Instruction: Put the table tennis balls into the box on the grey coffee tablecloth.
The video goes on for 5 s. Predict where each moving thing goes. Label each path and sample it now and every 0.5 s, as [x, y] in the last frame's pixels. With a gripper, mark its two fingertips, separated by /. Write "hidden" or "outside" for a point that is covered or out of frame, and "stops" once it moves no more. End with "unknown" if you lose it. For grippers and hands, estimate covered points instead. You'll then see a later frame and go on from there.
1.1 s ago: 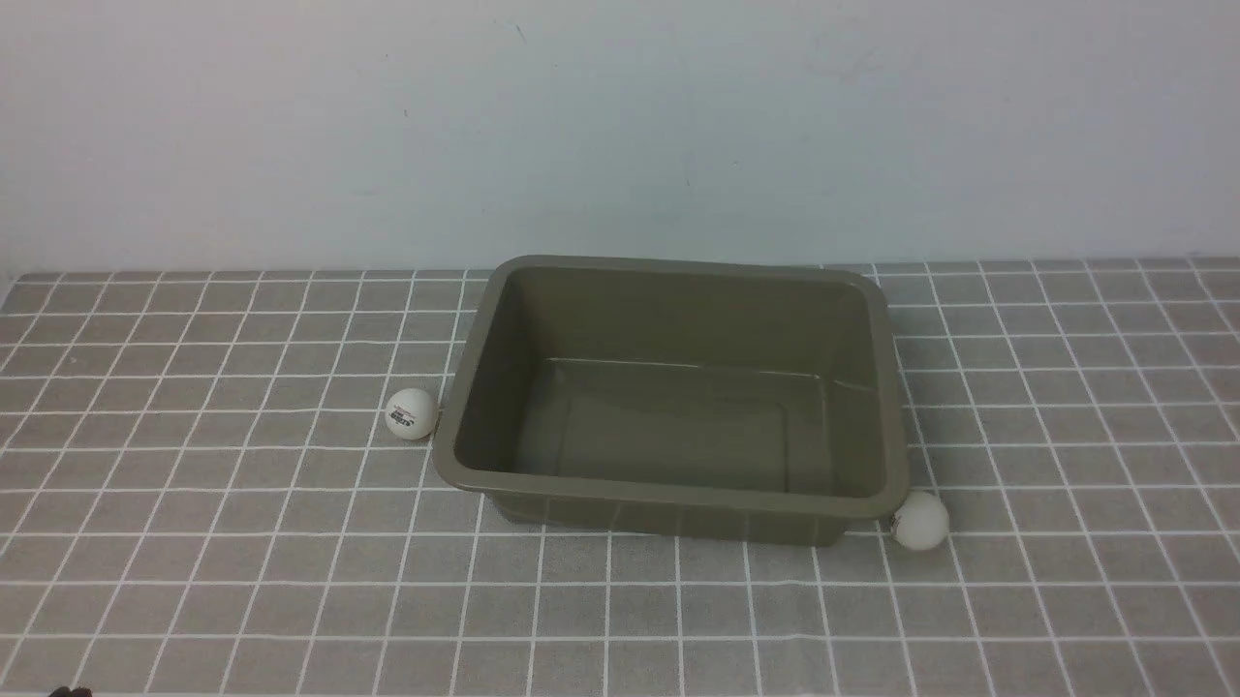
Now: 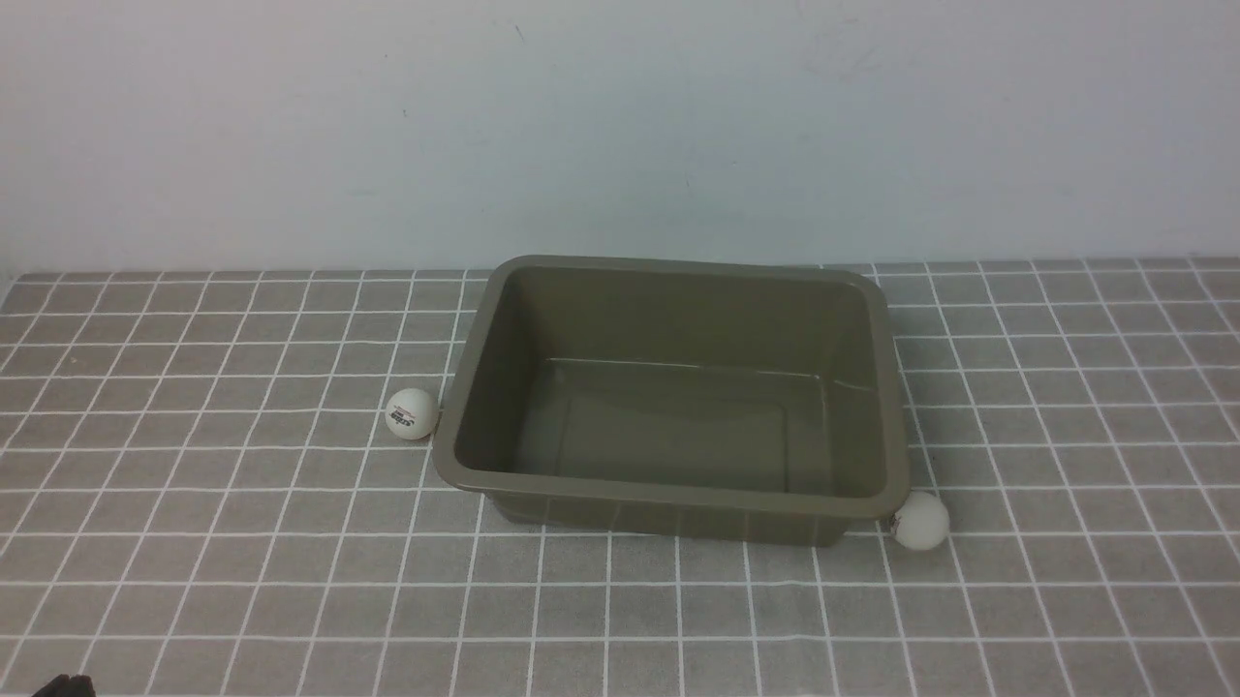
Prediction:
white table tennis ball with logo: [411, 412] [411, 412] [411, 412] [411, 412] [402, 412] [392, 412] [443, 412] [547, 411] [626, 409] [655, 404] [678, 397]
robot's left gripper: outside outside [80, 528]/[80, 528] [229, 481]/[229, 481] [339, 363]/[386, 365] [371, 408]/[435, 410] [351, 320]/[395, 324] [547, 302]/[588, 310] [541, 301]/[600, 321] [400, 155]/[400, 155] [318, 372]/[318, 372]
robot's right gripper: outside outside outside [1206, 578]/[1206, 578] [1198, 498]/[1199, 498] [1199, 472]/[1201, 472] [1114, 435]/[1119, 435] [961, 496]/[1009, 490] [887, 530]/[957, 512] [924, 442]/[976, 431] [776, 319]/[842, 303]

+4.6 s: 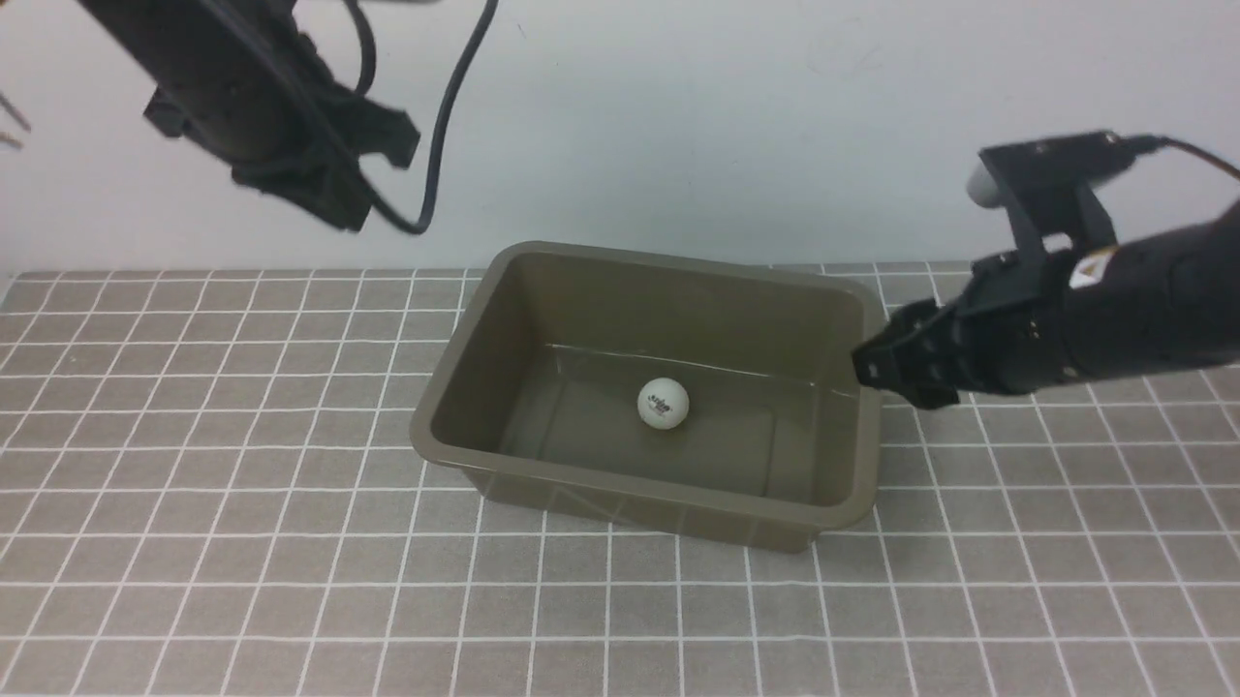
plain white table tennis ball: hidden [752, 403] [743, 410] [726, 429] [708, 447] [703, 446] [707, 440] [711, 433] [715, 425] stops
robot's left gripper: [362, 209]/[362, 209] [292, 402]/[292, 402] [216, 390]/[216, 390] [285, 349]/[285, 349] [140, 404]/[140, 404] [32, 485]/[32, 485] [3, 641]/[3, 641] outside stops
robot's right gripper: [880, 372]/[932, 361] [776, 291]/[849, 273] outside outside outside outside outside outside outside outside outside

